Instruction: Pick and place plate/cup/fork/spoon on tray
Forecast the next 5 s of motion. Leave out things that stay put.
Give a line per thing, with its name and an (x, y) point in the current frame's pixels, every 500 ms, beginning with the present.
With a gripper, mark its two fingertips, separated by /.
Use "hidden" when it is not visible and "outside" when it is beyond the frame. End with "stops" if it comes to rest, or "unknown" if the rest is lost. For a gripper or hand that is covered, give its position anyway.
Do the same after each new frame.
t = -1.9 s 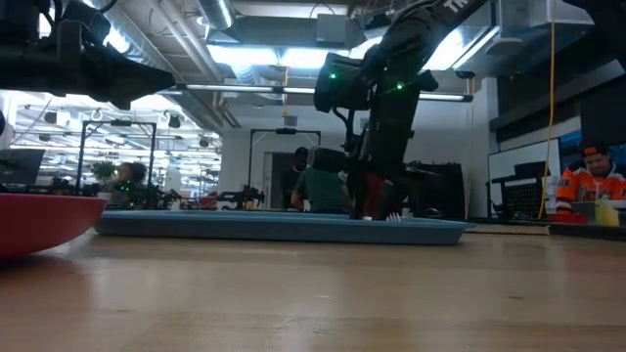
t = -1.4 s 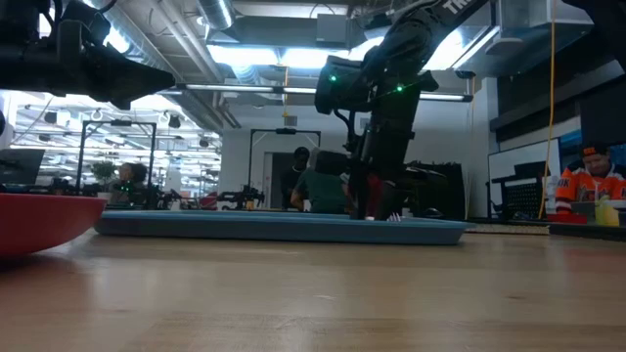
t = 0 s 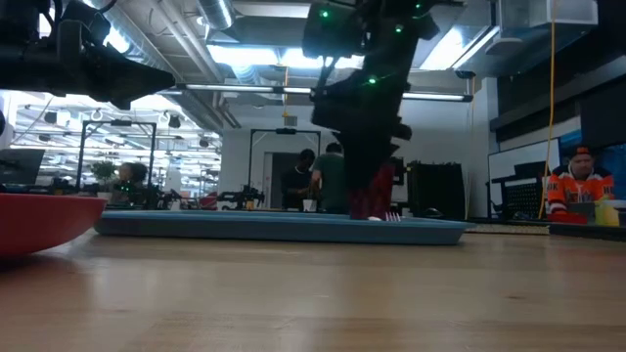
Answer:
robot's left gripper: (173, 80)/(172, 78) (173, 80)/(172, 78) (173, 80)/(172, 78) (173, 80)/(172, 78) (173, 80)/(172, 78) (173, 80)/(172, 78) (173, 80)/(172, 78) (173, 80)/(172, 78) (173, 80)/(172, 78) (173, 60)/(172, 55) outside
robot's right gripper: (343, 184)/(351, 183) (410, 190)/(411, 188) (450, 151)/(443, 156) (477, 156)/(468, 162) (494, 148)/(485, 155) (497, 97)/(486, 106) (507, 64)/(493, 74) (506, 73)/(493, 83) stops

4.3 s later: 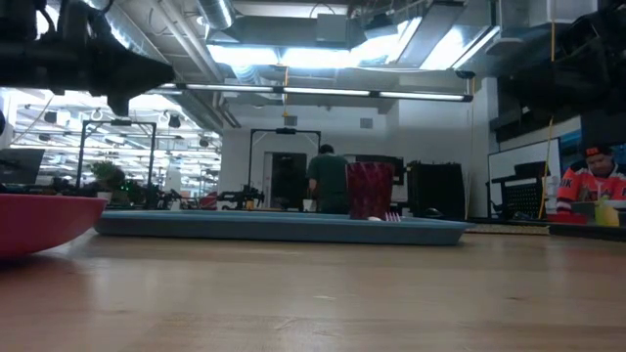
robot's left gripper: (174, 75)/(173, 71) (168, 41)/(167, 35) outside (125, 11)/(120, 3) (92, 72)/(88, 68) (47, 121)/(41, 117) (97, 89)/(91, 82) (109, 108)/(105, 106) (108, 110)/(105, 107) (126, 106)/(124, 103) (96, 116)/(94, 113)

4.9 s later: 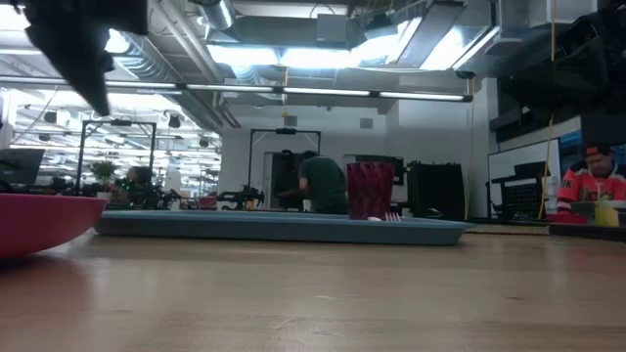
pink plate: (29, 224) (29, 224) (29, 224) (29, 224) (29, 224) (30, 225) (33, 226) (50, 205) (115, 168) (173, 165) (228, 183)
robot's left gripper: (110, 111)/(108, 109) (59, 155)/(48, 154) (15, 181)/outside (20, 181)/outside (11, 201)/outside outside outside (15, 179)/(15, 179) (157, 100)/(157, 100) (193, 81)/(193, 81) (216, 144)/(216, 144)

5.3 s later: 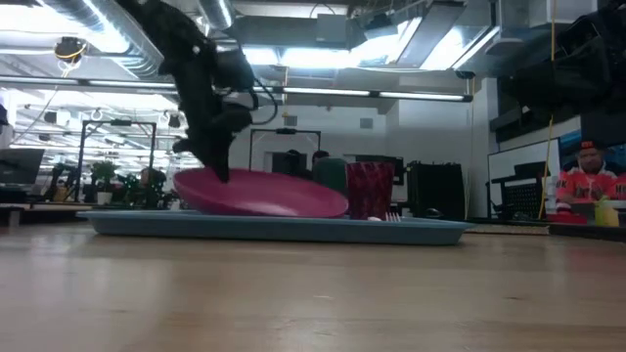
pink plate: (260, 195) (261, 201) (263, 208) stops
robot's left gripper: (224, 176)/(224, 176) (224, 188)/(227, 187) (225, 181)/(232, 178) (203, 101)/(199, 91) (194, 99)/(190, 88) (160, 71)/(145, 63) (149, 78)/(134, 70) stops
robot's right gripper: (507, 72)/(494, 82) (507, 72)/(494, 82) (507, 72)/(493, 82) (507, 72)/(494, 82) (507, 72)/(493, 82) (507, 72)/(493, 82) (507, 72)/(493, 82) (507, 73)/(493, 82) (507, 73)/(493, 82) (508, 63)/(494, 73) (510, 36)/(496, 48)

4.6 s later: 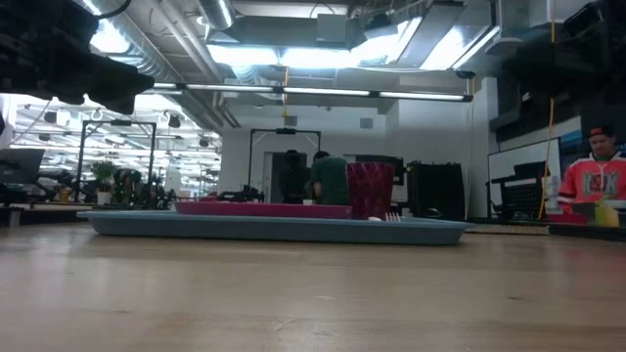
robot's right gripper: (508, 53)/(494, 64) (510, 36)/(496, 48) stops

